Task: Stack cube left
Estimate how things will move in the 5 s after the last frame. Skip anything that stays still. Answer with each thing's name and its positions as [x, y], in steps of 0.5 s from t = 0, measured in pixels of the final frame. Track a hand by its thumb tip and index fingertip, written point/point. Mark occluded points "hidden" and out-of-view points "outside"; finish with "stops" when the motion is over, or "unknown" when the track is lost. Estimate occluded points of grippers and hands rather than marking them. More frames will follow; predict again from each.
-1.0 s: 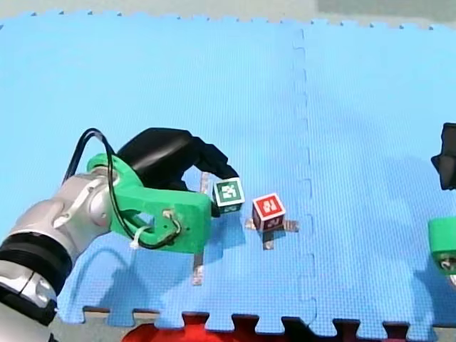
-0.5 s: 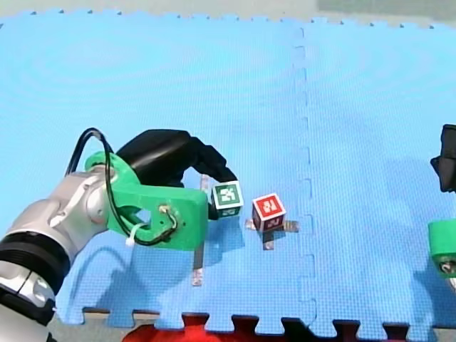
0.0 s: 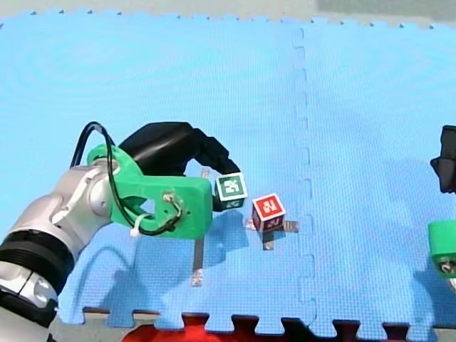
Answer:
green cube with white markers: [231, 191] [246, 188] [266, 182] [272, 185] [275, 191] [274, 196] stops
left robot hand: [224, 204]/[240, 175] [239, 201]/[255, 172] [259, 196]/[274, 166] [264, 198]/[282, 169] [267, 203]/[286, 175] [265, 207]/[283, 180] [265, 208]/[281, 181] [264, 210]/[280, 183] [263, 211]/[279, 184] [264, 209]/[281, 182] [264, 209]/[279, 180]

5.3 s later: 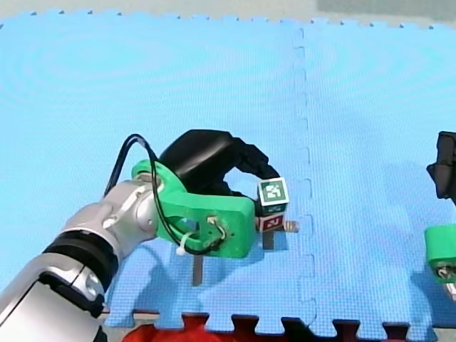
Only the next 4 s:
left robot hand: [264, 209]/[279, 180] [264, 212]/[282, 157] [267, 212]/[283, 137] [261, 202]/[278, 121] [233, 175]/[244, 97] [197, 137]/[197, 74] [155, 111]/[152, 65] [132, 105]/[128, 65] [126, 105]/[120, 66]
right robot hand: [427, 168]/[441, 134] [429, 166]/[443, 133] [430, 166]/[444, 133] [431, 167]/[445, 133] [433, 168]/[447, 135] [436, 173]/[448, 139] [414, 157]/[421, 122] [392, 144]/[395, 108] [383, 141]/[385, 105]

